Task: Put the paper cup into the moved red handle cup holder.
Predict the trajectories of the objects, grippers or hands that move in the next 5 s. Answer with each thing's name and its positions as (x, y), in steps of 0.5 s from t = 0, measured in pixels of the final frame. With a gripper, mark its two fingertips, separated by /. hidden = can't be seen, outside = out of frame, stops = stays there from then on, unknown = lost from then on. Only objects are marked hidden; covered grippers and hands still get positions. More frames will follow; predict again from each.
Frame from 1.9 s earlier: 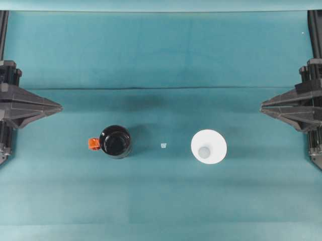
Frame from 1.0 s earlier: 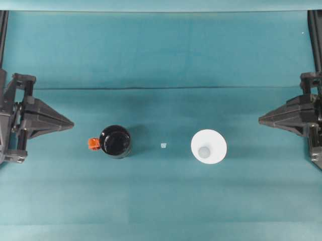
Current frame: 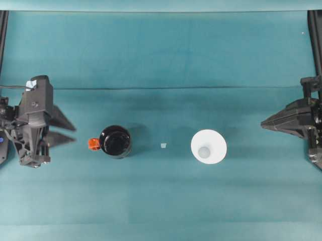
black cup holder with red handle: (114, 142) (114, 142) (114, 142) (114, 142) (114, 142) (114, 140) (114, 140) (113, 132) (113, 126) (133, 124) (153, 123)
robot's left gripper: (79, 128)/(79, 143) (84, 123)/(86, 155) (96, 126)/(98, 157) (101, 129)/(105, 158) (101, 130)/(105, 159) (103, 142)/(104, 150) (103, 142)/(104, 150) (103, 133)/(104, 142) (99, 125)/(100, 134) (113, 124)/(113, 134) (144, 121)/(144, 130)

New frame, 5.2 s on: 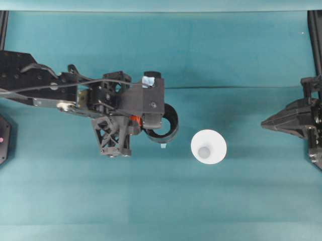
black cup holder with red handle: (159, 123) (157, 134) (159, 139) stops
robot's left gripper: (146, 122)/(145, 131) (145, 133)/(145, 142) (148, 139)/(148, 147) (149, 139)/(149, 148) (150, 139)/(150, 147) (151, 139)/(150, 147) (151, 139)/(150, 147) (152, 128)/(150, 158) (143, 123)/(141, 154) (120, 117)/(117, 150) (103, 114)/(99, 148)
robot's right gripper: (265, 124)/(265, 124) (265, 122)/(265, 122) (265, 122)/(265, 122) (265, 122)/(265, 122) (265, 122)/(265, 122) (265, 122)/(265, 122) (265, 122)/(265, 122) (265, 122)/(265, 122) (264, 122)/(264, 122) (264, 123)/(264, 123) (252, 123)/(252, 115)

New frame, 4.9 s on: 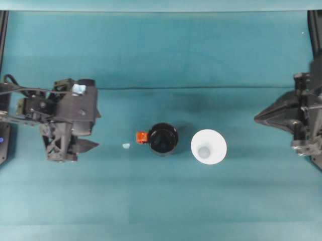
white paper cup: (209, 147) (209, 147) (209, 147) (209, 147) (209, 147) (210, 145) (211, 143) (208, 125) (178, 116) (165, 122) (166, 132)
robot's left gripper: (104, 115)/(101, 148) (99, 115)/(97, 148) (94, 114)/(92, 148) stops
robot's right gripper: (255, 120)/(256, 118) (239, 136)/(246, 105) (205, 139)/(215, 109) (205, 147)/(214, 119) (205, 150)/(214, 124) (206, 137)/(207, 135) (210, 137)/(210, 136) (209, 113)/(209, 112) (173, 103)/(173, 103) (164, 113)/(164, 113) (165, 123)/(166, 123)

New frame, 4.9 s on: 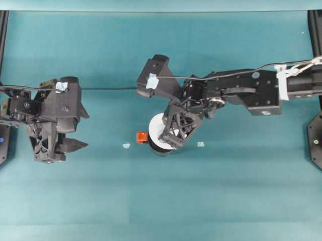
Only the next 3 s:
white paper cup: (167, 131) (164, 137) (161, 139) (164, 138) stops
robot's right gripper: (165, 122)/(166, 122) (163, 129)/(163, 129) (159, 129)/(159, 129) (156, 139)/(164, 120) (155, 141)/(165, 117) (154, 133)/(164, 108) (164, 130)/(174, 104)

